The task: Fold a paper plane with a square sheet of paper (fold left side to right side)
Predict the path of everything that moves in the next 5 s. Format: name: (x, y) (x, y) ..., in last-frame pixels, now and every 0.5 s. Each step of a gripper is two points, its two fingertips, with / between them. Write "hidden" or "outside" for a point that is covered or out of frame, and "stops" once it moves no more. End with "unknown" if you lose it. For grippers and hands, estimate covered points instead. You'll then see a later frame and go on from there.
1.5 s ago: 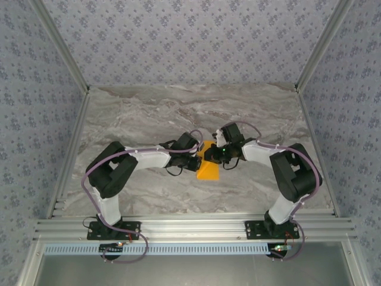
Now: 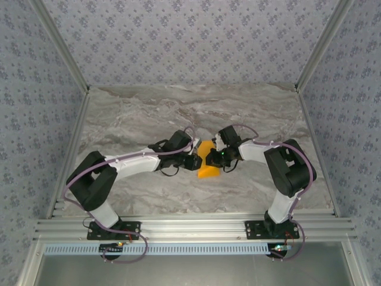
orange paper sheet: (209, 159) (209, 160) (209, 161) (209, 161) (209, 161) (209, 161) (209, 161) (210, 161) (210, 160) (213, 158) (221, 152)
robot's left gripper: (197, 163)/(200, 164) (203, 173)/(206, 174) (201, 178)/(204, 178) (197, 181)/(199, 181) (199, 175)/(201, 175) stops
robot's right gripper: (206, 164)/(207, 165) (206, 165)/(207, 165) (206, 165)/(207, 165) (206, 165)/(207, 166) (206, 165)/(207, 166) (207, 165)/(207, 165) (204, 171)/(204, 171) (206, 171)/(206, 171) (211, 167)/(211, 167) (217, 162)/(218, 162) (229, 153)/(229, 153)

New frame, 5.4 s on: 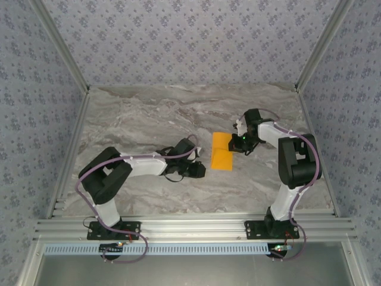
robot's left gripper: (202, 174)/(204, 174) (223, 163)/(226, 163) (216, 164)/(219, 164) (216, 165)/(219, 165) (216, 165)/(218, 165) (216, 165)/(219, 165) (207, 154)/(213, 153) (212, 153)/(218, 153) (214, 152)/(214, 152) (212, 152)/(212, 152) (205, 149)/(209, 149)
robot's right gripper: (229, 150)/(229, 150) (229, 153)/(230, 153) (227, 155)/(228, 155) (225, 155)/(226, 155) (228, 153)/(229, 153) (233, 152)/(234, 152) (232, 146)/(239, 149) (230, 152)/(237, 156) (228, 151)/(236, 156) (222, 152)/(229, 157) (222, 149)/(222, 149)

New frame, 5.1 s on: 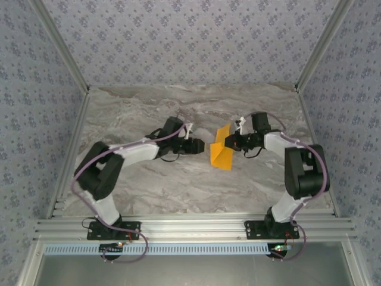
orange paper sheet: (222, 148) (215, 126) (205, 123) (206, 126) (202, 139) (183, 155) (189, 164) (191, 164) stops
robot's left gripper: (198, 149)/(205, 148) (191, 136)/(200, 135) (200, 136)/(205, 136) (202, 135)/(203, 135) (198, 152)/(198, 152) (181, 163)/(181, 163) (191, 171)/(191, 172) (194, 169)/(204, 173) (188, 159)/(201, 160) (174, 167)/(185, 163) (177, 167)/(188, 162)
robot's right gripper: (222, 145)/(222, 145) (218, 128)/(218, 128) (209, 127)/(209, 127) (210, 127)/(211, 127) (231, 132)/(247, 133) (256, 137)/(278, 141) (258, 141)/(281, 146) (253, 144)/(274, 148) (229, 149)/(246, 152) (200, 149)/(207, 150) (196, 147)/(202, 148)

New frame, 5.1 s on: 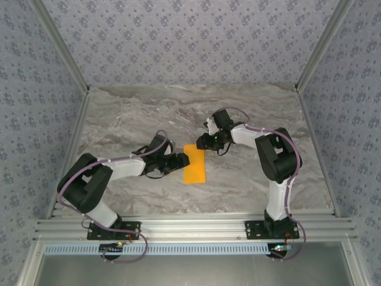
robot's left gripper: (178, 168)/(188, 163) (181, 167)/(190, 162) (185, 167)/(191, 164) (187, 165)/(188, 165) (188, 165)/(188, 165) (188, 164)/(188, 164) (188, 164)/(189, 164) (179, 167)/(186, 164) (191, 151)/(194, 150) (199, 155)/(201, 154) (201, 155)/(202, 155)
robot's right gripper: (197, 147)/(203, 148) (199, 149)/(203, 150) (199, 150)/(203, 150) (198, 149)/(204, 149) (204, 159)/(216, 153) (194, 190)/(205, 174) (190, 180)/(194, 175) (193, 179)/(194, 179) (191, 178)/(191, 178) (193, 177)/(193, 177) (199, 172)/(199, 172)

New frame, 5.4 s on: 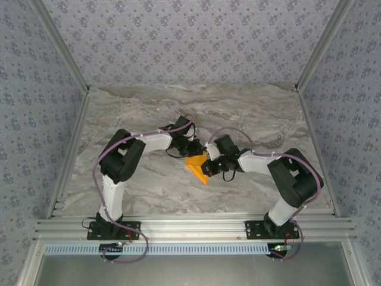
robot's left gripper: (201, 155)/(202, 155) (201, 155)/(202, 155) (201, 155)/(202, 155) (201, 155)/(202, 155) (201, 155)/(202, 155) (201, 155)/(202, 155) (201, 155)/(203, 155) (191, 145)/(194, 145) (195, 164)/(196, 164) (194, 169)/(195, 168) (194, 170)/(194, 170)

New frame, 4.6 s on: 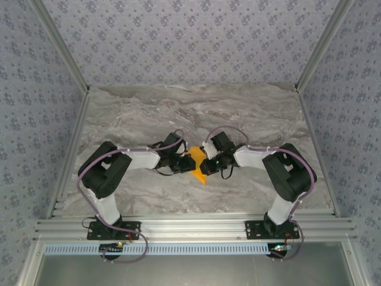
robot's left gripper: (194, 169)/(195, 169) (194, 170)/(195, 170) (194, 170)/(194, 169) (194, 170)/(194, 170) (194, 170)/(194, 169) (194, 170)/(194, 170) (194, 170)/(195, 170) (194, 170)/(195, 170) (197, 170)/(198, 169) (200, 175)/(200, 175) (199, 175)/(199, 175)
robot's right gripper: (201, 172)/(201, 172) (201, 167)/(204, 166) (196, 176)/(199, 175) (197, 182)/(200, 182) (198, 183)/(200, 183) (200, 185)/(202, 184) (205, 188)/(206, 188) (202, 183)/(203, 183) stops

